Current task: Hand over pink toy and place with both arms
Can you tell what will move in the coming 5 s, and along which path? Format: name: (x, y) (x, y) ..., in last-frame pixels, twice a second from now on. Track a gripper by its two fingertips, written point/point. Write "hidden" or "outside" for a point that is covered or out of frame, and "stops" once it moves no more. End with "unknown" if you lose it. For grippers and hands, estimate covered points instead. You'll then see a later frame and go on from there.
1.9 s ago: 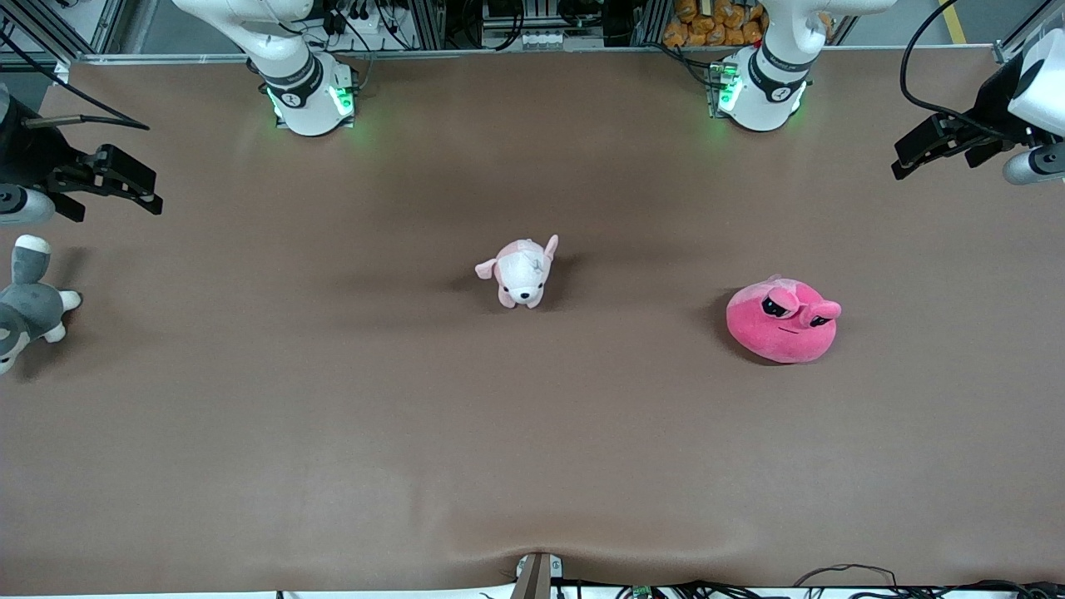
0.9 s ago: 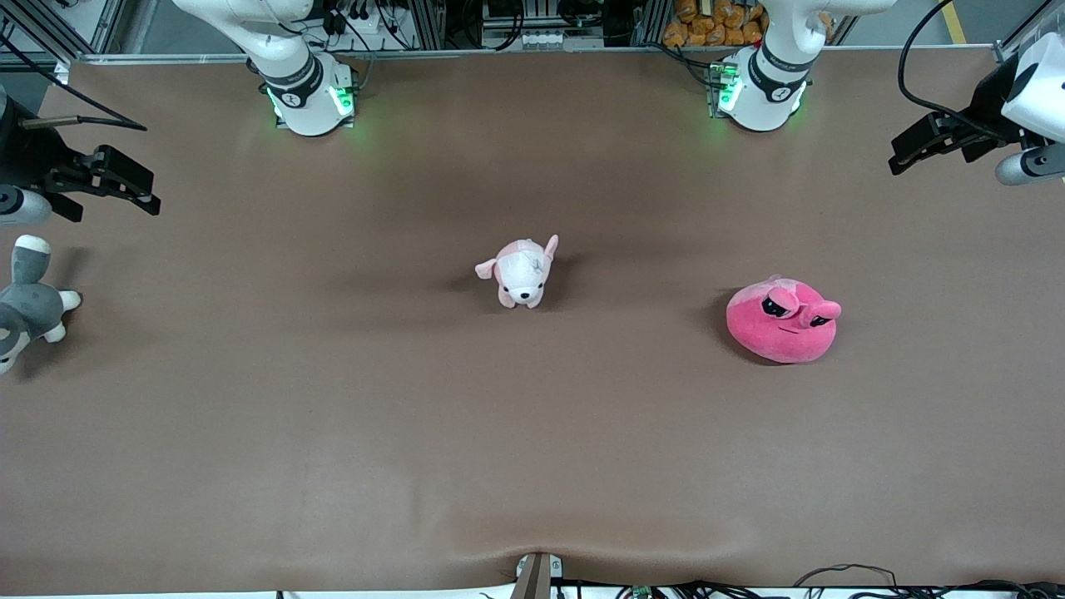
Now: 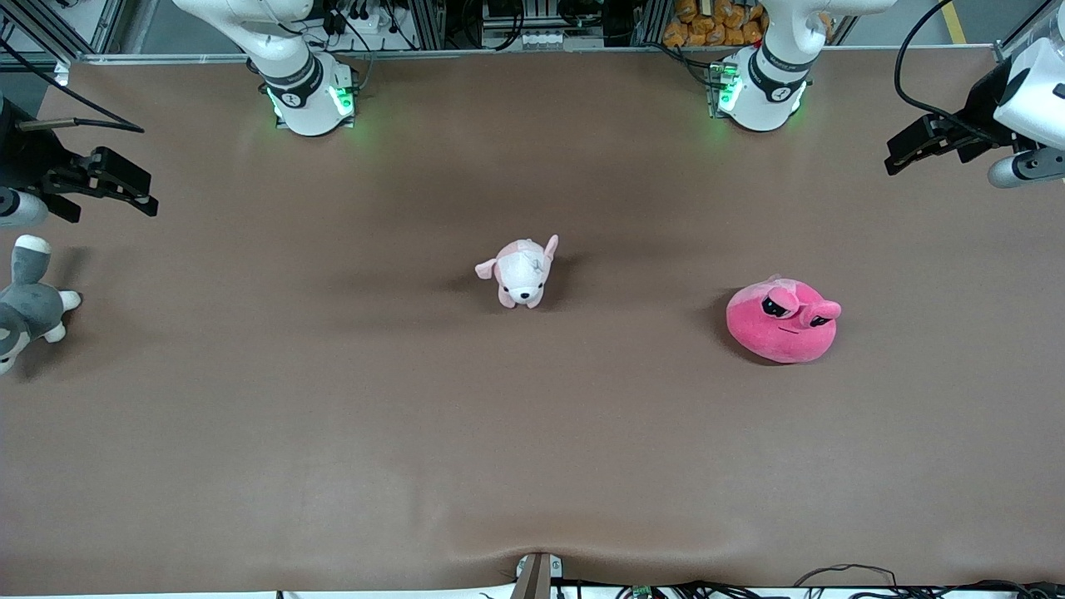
robot's left gripper: (894, 172)/(962, 158) (887, 173)/(954, 159) (886, 174)/(952, 160) (880, 180)/(946, 166) (862, 216)/(916, 190) (854, 260)/(891, 224) (849, 295)/(864, 249) (834, 321)/(835, 273) (819, 323)/(819, 288) (810, 310)/(810, 302) (805, 301)/(805, 294)

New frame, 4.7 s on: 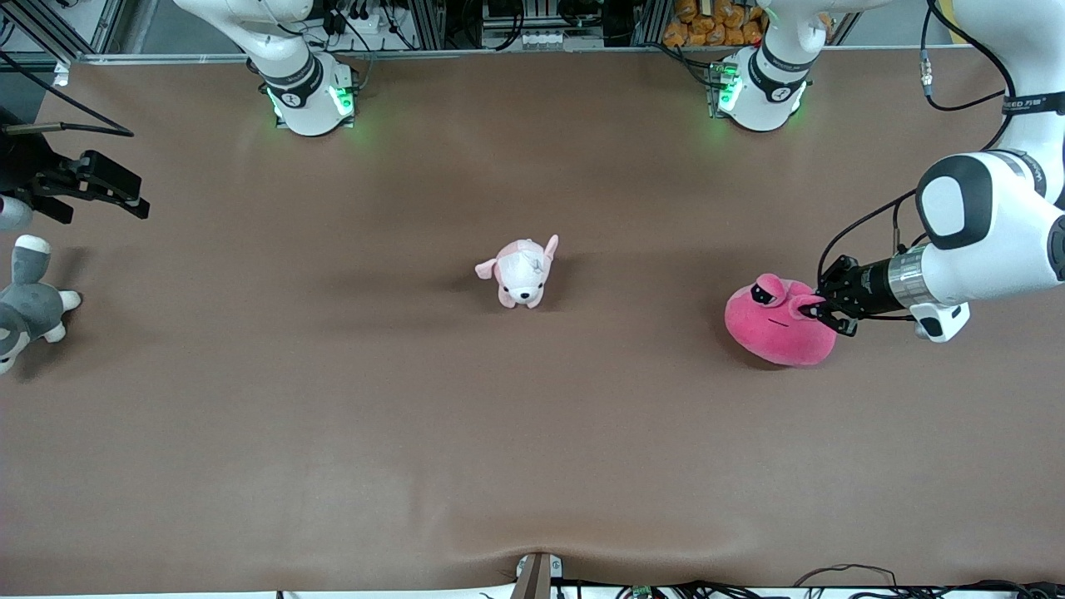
bright pink plush toy: (780, 321) (768, 313) (685, 285) (614, 246) (549, 237) (498, 245) (482, 256) (452, 269) (356, 296) (242, 337) (223, 359)
robot's left gripper: (806, 306)/(806, 300) (795, 296)/(795, 289) (704, 266)/(703, 258) (628, 218)/(627, 209) (558, 200)/(556, 192) (507, 216)/(504, 207) (482, 213)/(479, 205) (479, 220)/(475, 209) (492, 239)/(470, 180) (542, 241)/(519, 177) (648, 256)/(641, 193)
robot's right gripper: (73, 216)/(143, 211) (69, 219)/(139, 216) (58, 257)/(124, 258) (98, 265)/(159, 269) (234, 206)/(261, 252) (346, 174)/(353, 238) (463, 199)/(455, 256) (448, 232)/(446, 248) (337, 285)/(334, 294) (186, 322)/(185, 329) (194, 346)/(194, 353)

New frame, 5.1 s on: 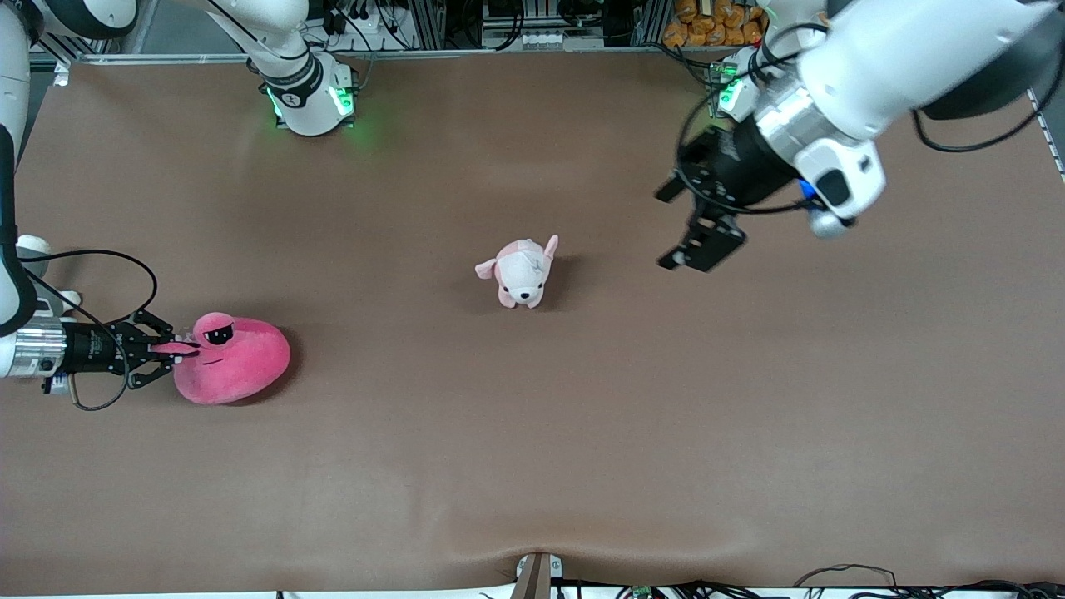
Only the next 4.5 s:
robot's left gripper: (665, 262)/(661, 199) (750, 279)/(767, 224) (828, 266)/(874, 227) (914, 229)/(980, 203) (945, 214)/(1022, 198) (905, 178)/(975, 169) (891, 161)/(961, 154) (889, 161)/(960, 155) (896, 166)/(967, 160) (900, 171)/(973, 164)
robot's right gripper: (195, 347)/(195, 353) (171, 336)/(169, 374) (139, 328)/(141, 381) (118, 272)/(145, 314) (107, 259)/(186, 261) (22, 245)/(97, 234) (121, 200)/(192, 193) (86, 200)/(165, 195) (86, 209)/(162, 201) (84, 209)/(158, 201)

